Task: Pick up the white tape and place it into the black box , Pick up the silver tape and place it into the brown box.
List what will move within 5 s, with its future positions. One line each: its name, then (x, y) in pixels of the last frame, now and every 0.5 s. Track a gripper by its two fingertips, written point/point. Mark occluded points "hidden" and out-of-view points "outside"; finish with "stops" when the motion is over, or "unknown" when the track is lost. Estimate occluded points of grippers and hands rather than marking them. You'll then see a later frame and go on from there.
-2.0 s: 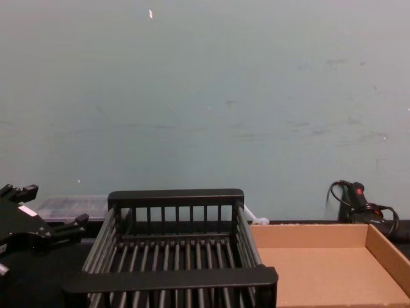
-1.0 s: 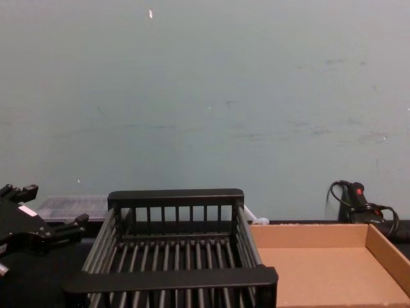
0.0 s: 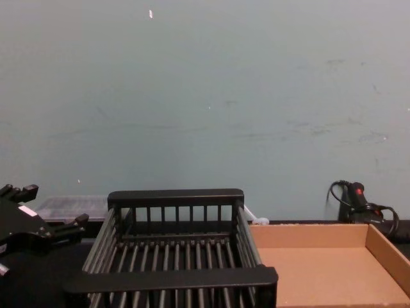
white tape roll: hidden hidden hidden hidden (409, 307) (385, 285) (343, 264) (299, 246) (254, 227) (230, 223) (218, 235)
right gripper: outside outside outside outside outside (391, 259)/(396, 253) (355, 244)/(360, 238) (310, 225)/(314, 220) (265, 206)/(269, 201) (241, 202)/(245, 197) (229, 202)/(235, 194)

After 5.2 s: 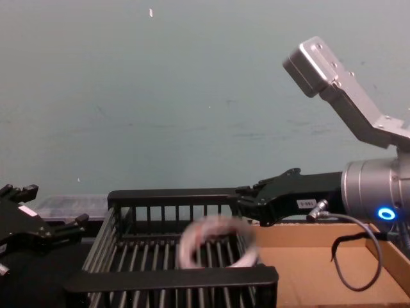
white tape roll: (218, 247) (213, 286) (212, 294) stops
right gripper: (229, 202)/(237, 193) (220, 210)/(244, 187) (216, 213)/(251, 182) (229, 205)/(265, 175) (272, 214)/(308, 182) (307, 291)/(340, 251) outside outside outside outside outside

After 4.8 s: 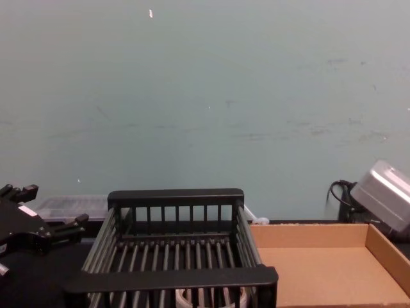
silver tape roll: hidden hidden hidden hidden hidden hidden (349, 262) (354, 254) (357, 252) (354, 274) (356, 283)
right gripper: outside outside outside outside outside outside (351, 245)/(359, 238) (356, 238)/(363, 231) (360, 232)/(368, 226) (355, 234)/(371, 225) (346, 237)/(378, 221)

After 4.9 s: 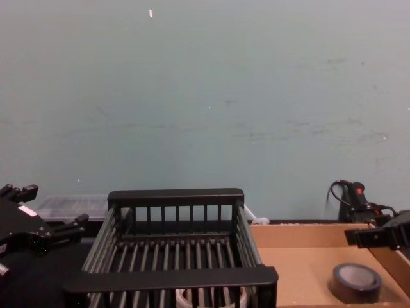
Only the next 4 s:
right gripper: (347, 237)/(377, 222) (342, 239)/(382, 219) (358, 228)/(398, 210) (374, 224)/(409, 206) (388, 242)/(409, 223) stops

